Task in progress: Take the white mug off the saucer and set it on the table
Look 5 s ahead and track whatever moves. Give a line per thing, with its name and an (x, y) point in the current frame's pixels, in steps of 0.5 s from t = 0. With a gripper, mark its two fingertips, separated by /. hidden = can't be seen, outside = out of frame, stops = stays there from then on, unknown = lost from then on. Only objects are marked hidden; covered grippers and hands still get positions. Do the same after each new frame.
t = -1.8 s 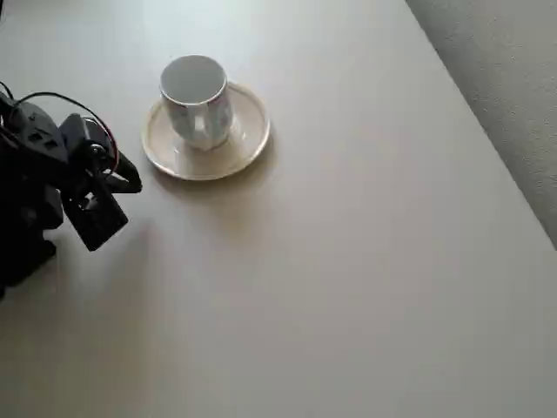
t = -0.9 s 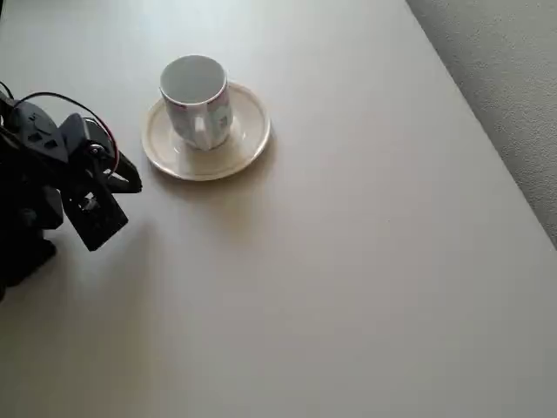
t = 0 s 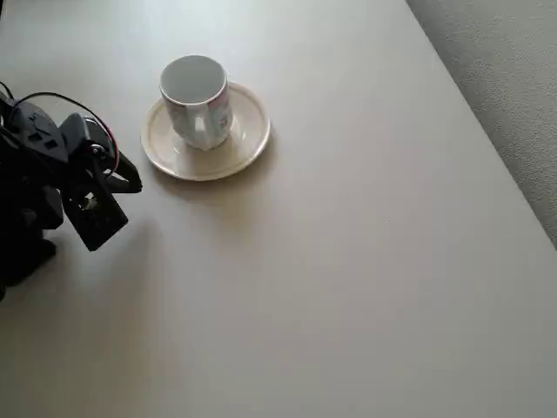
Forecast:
white patterned mug: (197, 102) (197, 102) (197, 102) (197, 102) (197, 102) (199, 101) (193, 83) (205, 104) (208, 164) (200, 214) (202, 207)
black robot gripper: (138, 192)/(141, 186) (138, 192)/(141, 186) (139, 176)/(142, 170) (115, 101)/(122, 86) (161, 118)/(184, 82) (176, 131)/(193, 91) (175, 117)/(190, 77) (185, 139)/(202, 95) (188, 198)/(203, 153) (172, 231)/(188, 189) (145, 175)/(177, 131)

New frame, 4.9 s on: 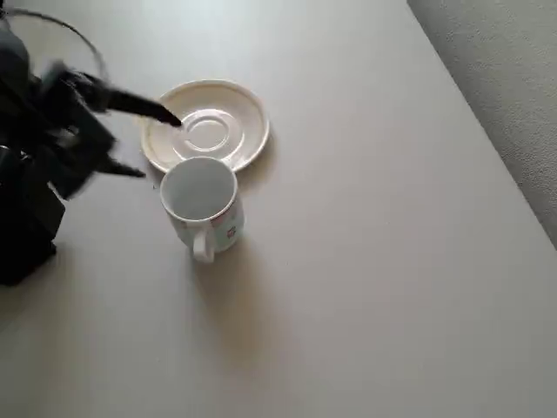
black robot gripper: (145, 175)/(182, 125) (146, 174)/(158, 155) (144, 185)/(146, 180) (141, 198)/(144, 192) stops

